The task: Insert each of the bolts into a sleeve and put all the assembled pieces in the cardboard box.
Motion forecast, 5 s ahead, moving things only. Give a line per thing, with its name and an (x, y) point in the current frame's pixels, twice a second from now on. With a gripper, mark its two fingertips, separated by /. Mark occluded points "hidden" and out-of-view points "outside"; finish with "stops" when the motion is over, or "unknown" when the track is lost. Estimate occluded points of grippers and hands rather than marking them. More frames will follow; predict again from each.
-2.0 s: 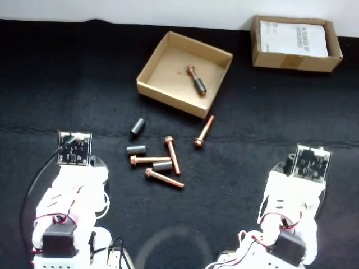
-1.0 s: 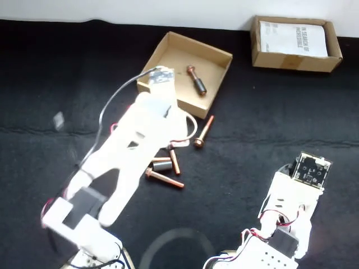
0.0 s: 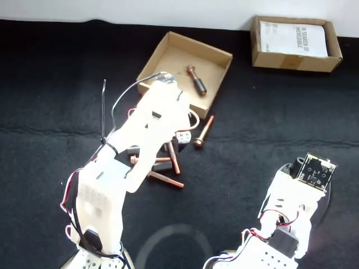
copper bolt: (173, 155) (172, 154) (173, 140) (173, 117) (158, 103) (126, 104) (128, 105) (143, 105) (177, 98) (199, 97) (202, 103)
black sleeve: (297, 167) (297, 167) (283, 161) (261, 151) (215, 141) (209, 138) stops
left gripper: (164, 148)/(181, 150) (165, 147)/(177, 148) (166, 132)/(176, 132) (169, 107)/(178, 108) (154, 91)/(163, 92) (120, 95)/(131, 96) (118, 97)/(132, 97) (130, 98)/(146, 97) (169, 93)/(185, 95) (194, 91)/(209, 96) (197, 95)/(212, 99)
right gripper: (290, 164)/(302, 168) (290, 164)/(302, 168) (276, 159)/(289, 162) (253, 150)/(268, 151) (206, 142)/(222, 139) (200, 139)/(216, 136) stops

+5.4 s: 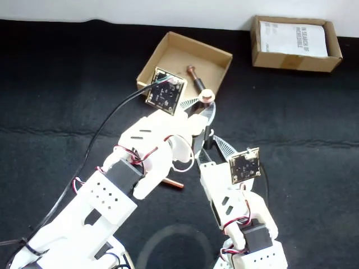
copper bolt: (204, 107) (206, 109) (206, 110) (206, 115) (206, 122) (208, 128) (209, 135) (210, 139) (214, 138) (212, 120) (208, 92)
left gripper: (199, 99)/(214, 103) (200, 100)/(215, 104) (200, 101)/(215, 105) (199, 106)/(214, 109) (197, 113)/(213, 116) (201, 119)/(224, 127) (192, 122)/(218, 133) (162, 123)/(183, 132) (118, 128)/(127, 130) (96, 137)/(101, 136) (89, 149)/(93, 148)
right gripper: (199, 138)/(214, 136) (199, 138)/(214, 136) (199, 138)/(214, 136) (199, 138)/(214, 136) (199, 138)/(213, 136) (199, 138)/(214, 136) (199, 138)/(215, 136) (200, 138)/(216, 136) (204, 137)/(220, 134) (206, 121)/(219, 117) (206, 95)/(214, 88)

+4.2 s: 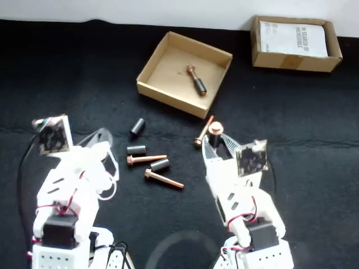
copper bolt: (215, 137) (210, 109) (206, 80) (200, 65) (186, 88) hidden hidden hidden hidden hidden hidden
black sleeve: (215, 138) hidden hidden hidden (178, 89) hidden hidden (171, 95) (171, 95) (171, 95) hidden
copper bolt with black sleeve: (197, 81) (197, 81) (197, 81) hidden hidden (210, 76) (210, 76) (210, 76) (210, 76) (210, 76) hidden
left gripper: (100, 130)/(105, 129) (93, 142)/(98, 141) (86, 153)/(90, 153) (83, 158)/(87, 157) (83, 158)/(87, 157) (78, 157)/(82, 156) stops
right gripper: (205, 136)/(222, 134) (206, 111)/(217, 105) (206, 85)/(212, 76) (200, 72)/(206, 62) (192, 76)/(208, 66) (168, 87)/(187, 79) (144, 105)/(162, 100) (131, 123)/(149, 119) (129, 129)/(146, 127) (132, 129)/(144, 128) (152, 110)/(162, 108)

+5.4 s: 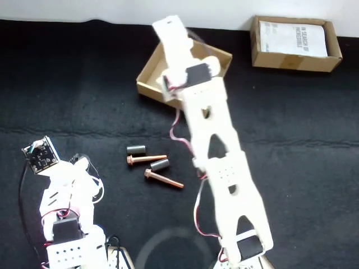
black sleeve: hidden hidden hidden (277, 165) (279, 176) hidden hidden hidden hidden hidden hidden
copper bolt: hidden (204, 132) (204, 132) (204, 132) (204, 132) (204, 132) (204, 132) (204, 132) (201, 132) (196, 133) (192, 133)
left gripper: (76, 155)/(80, 155) (77, 156)/(81, 155) (87, 148)/(92, 148) (97, 141)/(102, 140) (108, 118)/(113, 117) (153, 133)/(161, 134) (175, 137)/(186, 140) (190, 135)/(203, 140) (187, 132)/(200, 137) (171, 127)/(182, 133) (155, 122)/(164, 128)
right gripper: (177, 84)/(187, 81) (268, 48)/(281, 49) (268, 102)/(282, 101) (267, 156)/(283, 154) (274, 174)/(286, 175) (285, 181)/(296, 183) (286, 185)/(298, 187) (285, 188)/(297, 190) (284, 188)/(296, 191) (282, 187)/(294, 190) (280, 186)/(292, 189)

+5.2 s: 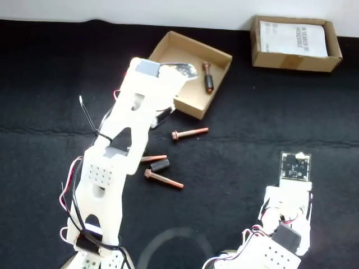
black sleeve: hidden hidden hidden hidden hidden hidden hidden hidden (256, 169) (221, 159) (199, 148)
copper bolt: (190, 133) hidden hidden (190, 133) (190, 133) (184, 138) (178, 144) (179, 147) (182, 126) (169, 122) (148, 145)
left gripper: (149, 120)/(156, 127) (172, 138)/(182, 140) (181, 143)/(192, 142) (177, 140)/(185, 135) (176, 138)/(183, 131) (174, 137)/(182, 131) (173, 137)/(183, 137) (176, 139)/(185, 141) (179, 118)/(188, 120) (166, 111)/(176, 112) (145, 132)/(155, 134)
right gripper: (279, 186)/(291, 188) (276, 183)/(288, 185) (275, 182)/(287, 184) (275, 182)/(287, 184) (275, 182)/(287, 184) (275, 182)/(287, 184) (273, 181)/(285, 183) (271, 180)/(284, 183) (251, 174)/(265, 173) (214, 160)/(228, 156) (191, 150)/(205, 144)

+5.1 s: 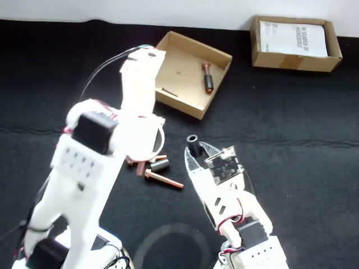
black sleeve: (194, 146) (185, 147) (180, 150) (172, 145) (171, 135) (171, 136) (171, 136) (171, 136) stops
copper bolt: (144, 150) (144, 138) (149, 123) (155, 120) (158, 116) (163, 113) (167, 110) (170, 110) (171, 116) (172, 122) (173, 127)
left gripper: (141, 137)/(151, 138) (136, 128)/(150, 131) (135, 115)/(153, 115) (142, 112)/(159, 111) (145, 107)/(162, 107) (150, 103)/(168, 104) (155, 99)/(174, 102) (159, 98)/(178, 103) (161, 104)/(178, 108) (162, 110)/(179, 114) (165, 115)/(189, 124)
right gripper: (187, 147)/(200, 142) (177, 149)/(191, 145) (172, 151)/(186, 147) (163, 148)/(178, 141) (162, 140)/(177, 131) (162, 140)/(177, 131) (163, 141)/(177, 132) (163, 140)/(177, 131) (164, 139)/(179, 131) stops

